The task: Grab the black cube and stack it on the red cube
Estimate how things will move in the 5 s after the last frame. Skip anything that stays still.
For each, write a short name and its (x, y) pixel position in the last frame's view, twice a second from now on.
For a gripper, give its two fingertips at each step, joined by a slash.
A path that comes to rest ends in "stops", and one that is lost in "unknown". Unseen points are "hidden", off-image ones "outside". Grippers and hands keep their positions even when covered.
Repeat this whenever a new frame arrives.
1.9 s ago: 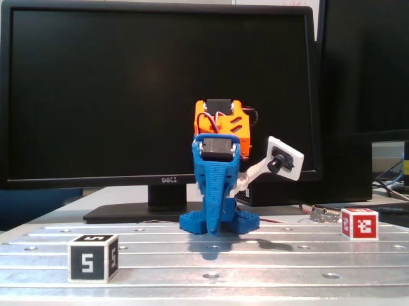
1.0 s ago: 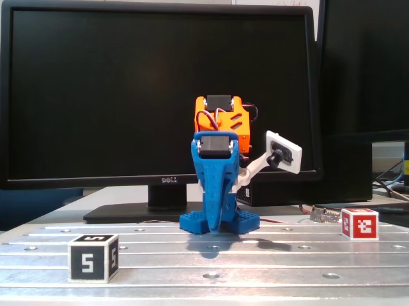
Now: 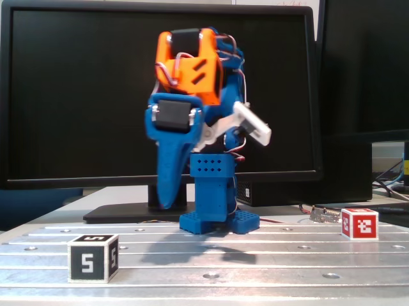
blue robot gripper: (166, 208)/(167, 206) (124, 212)/(126, 210) (103, 219)/(105, 216) (89, 230)/(101, 219) (83, 235)/(99, 222) (82, 242)/(98, 228) (82, 246)/(99, 231) (86, 264)/(103, 246) (91, 283)/(107, 262) (90, 286)/(107, 265) (93, 285)/(107, 265)

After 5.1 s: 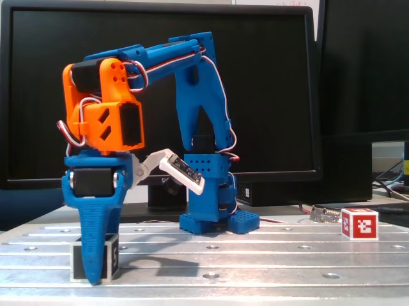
black cube: (95, 258) (95, 258) (95, 257) (95, 257) (91, 255) (89, 252) (109, 237) (165, 230) (241, 210) (316, 176) (346, 162)
blue robot gripper: (94, 284)/(107, 265) (95, 282)/(107, 264) (93, 281)/(104, 264) (93, 279)/(103, 262) (89, 276)/(101, 260) (87, 272)/(99, 257) (112, 257)/(114, 244) (175, 249)/(163, 237) (253, 227)/(235, 217) (327, 192)/(311, 184) (356, 175)/(342, 170)

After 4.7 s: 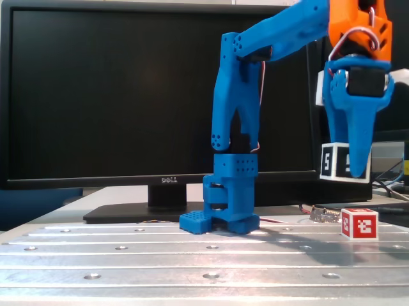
black cube: (346, 163) (346, 161) (348, 162) (353, 167) (356, 169) (356, 171) (355, 178) (356, 186) (357, 189) (357, 192) (359, 193)
blue robot gripper: (357, 177)/(341, 171) (356, 174)/(342, 169) (358, 174)/(344, 170) (363, 179)/(349, 174) (367, 180)/(352, 177) (367, 183)/(352, 179) (365, 189)/(351, 186) (367, 197)/(353, 193) (367, 200)/(353, 196) (366, 203)/(354, 199) (368, 205)/(356, 200)

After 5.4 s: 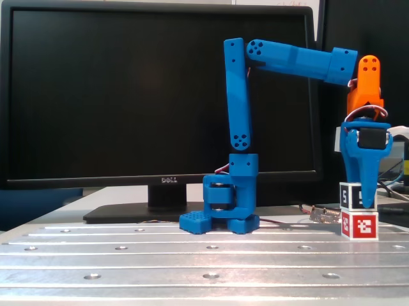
blue robot gripper: (367, 208)/(355, 203) (367, 208)/(355, 203) (367, 208)/(355, 203) (367, 200)/(353, 196) (367, 189)/(352, 186) (367, 178)/(350, 177) (361, 176)/(343, 173) (354, 173)/(335, 168) (310, 189)/(297, 184) (256, 208)/(251, 204) (202, 228)/(205, 224)

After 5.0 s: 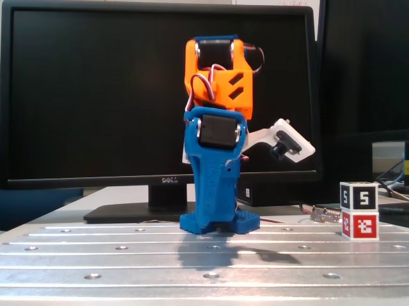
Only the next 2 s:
blue robot gripper: (202, 228)/(205, 224) (205, 229)/(207, 225) (208, 230)/(209, 227) (209, 235)/(210, 231) (209, 240)/(210, 237)

